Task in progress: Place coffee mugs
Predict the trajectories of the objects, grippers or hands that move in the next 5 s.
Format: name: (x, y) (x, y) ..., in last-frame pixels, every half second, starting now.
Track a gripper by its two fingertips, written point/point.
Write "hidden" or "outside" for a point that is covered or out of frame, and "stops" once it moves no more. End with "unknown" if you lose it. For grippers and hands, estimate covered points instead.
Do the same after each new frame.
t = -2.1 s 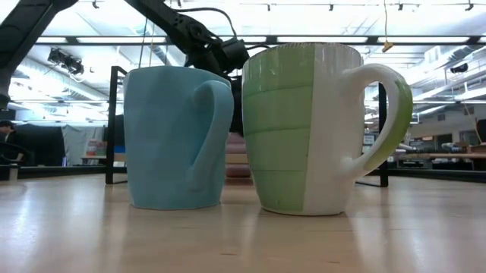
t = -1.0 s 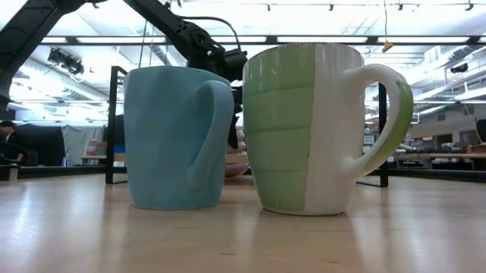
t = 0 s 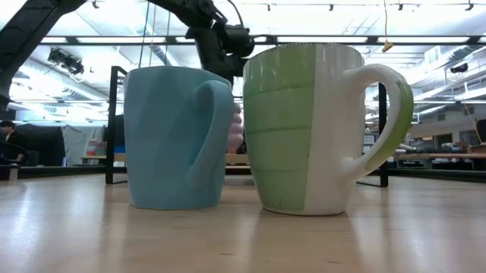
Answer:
robot's left gripper: (230, 117)/(230, 116) (231, 113)/(230, 112) (227, 125)/(226, 124) (224, 126)/(223, 125) (219, 124)/(219, 123) (214, 124)/(214, 123) (214, 124)/(213, 123) (219, 117)/(217, 114) (234, 90)/(233, 87) (261, 84)/(263, 83) (275, 109)/(278, 109)

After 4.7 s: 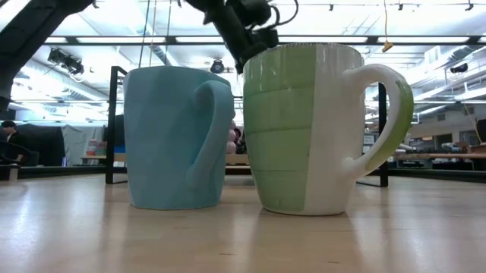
robot's left gripper: (268, 93)/(271, 93) (277, 118)/(280, 119) (282, 125)/(284, 125) (276, 131)/(277, 131) (277, 130)/(276, 132) (277, 137)/(276, 139) (274, 138)/(273, 140) (272, 140)/(272, 141) (269, 141)/(269, 142) (268, 141)/(268, 142) (262, 136)/(262, 136)
robot's right gripper: outside outside outside outside outside outside outside (301, 8)/(300, 12) (317, 25)/(318, 29) (325, 35)/(328, 39) (333, 38)/(336, 39)

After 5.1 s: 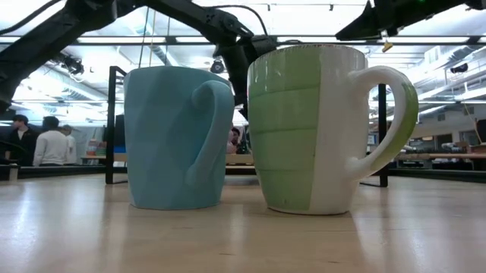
blue and white patterned mug: hidden hidden (259, 86) (262, 87) (266, 102) (266, 119) (266, 127) stops
robot's left gripper: (261, 131)/(261, 132) (263, 98)/(263, 99) (258, 69)/(258, 69) (259, 62)/(259, 61) (262, 86)/(261, 85) (263, 108)/(262, 107) (264, 108)/(264, 107) (264, 114)/(263, 114) (264, 116)/(263, 115) (265, 116)/(263, 113) (267, 96)/(265, 92)
robot's right gripper: (336, 37)/(339, 39) (346, 36)/(349, 38) (351, 38)/(355, 40) (350, 36)/(353, 39) (351, 33)/(354, 36) stops

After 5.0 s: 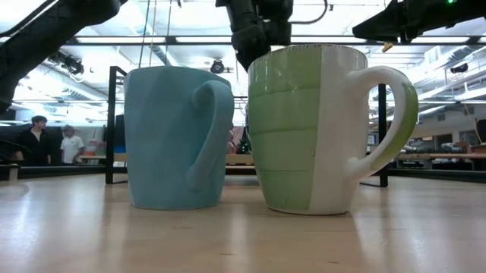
robot's left gripper: (267, 96)/(265, 92) (264, 46)/(263, 37) (246, 52)/(243, 44) (229, 48)/(225, 41) (211, 55)/(207, 49) (209, 30)/(201, 19) (203, 44)/(196, 36) (206, 43)/(201, 37) (206, 43)/(203, 39) stops
robot's right gripper: (352, 32)/(354, 35) (352, 33)/(354, 36) (351, 29)/(351, 32) (334, 12)/(334, 17) (316, 11)/(315, 17) outside/(323, 8) (384, 30)/(369, 46) (468, 75)/(443, 89) outside/(470, 81) outside/(475, 80) outside/(478, 92)

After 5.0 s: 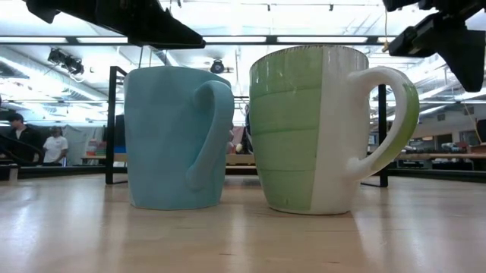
teal and brown glazed mug: hidden hidden hidden (467, 79) (395, 42) (337, 73) (320, 93) (328, 107) (334, 117) stops
robot's right gripper: outside/(478, 92) outside outside (447, 60)/(442, 63) (358, 34)/(356, 36) (310, 63)/(308, 64) (293, 79)/(291, 80) (314, 94)/(312, 95) (322, 107)/(320, 107) stops

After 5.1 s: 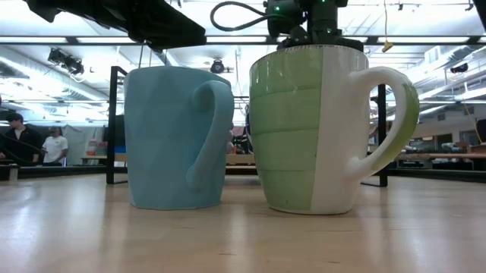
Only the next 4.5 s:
green and white mug: (319, 127) (319, 127) (319, 127) (319, 127) (319, 127) (319, 127) (319, 127) (315, 118) (308, 102) (277, 81)
robot's left gripper: (208, 41)/(206, 33) (207, 42)/(205, 35) (207, 42)/(205, 35) (207, 44)/(204, 36) (203, 42)/(202, 36) (194, 37)/(193, 33) stops
robot's right gripper: (320, 107)/(316, 108) (299, 72)/(296, 74) (289, 43)/(287, 48) (293, 32)/(290, 41) (292, 47)/(287, 61) (284, 77)/(279, 86) (291, 80)/(281, 93) (305, 110)/(294, 118) (295, 113)/(292, 114) (267, 68)/(267, 70)

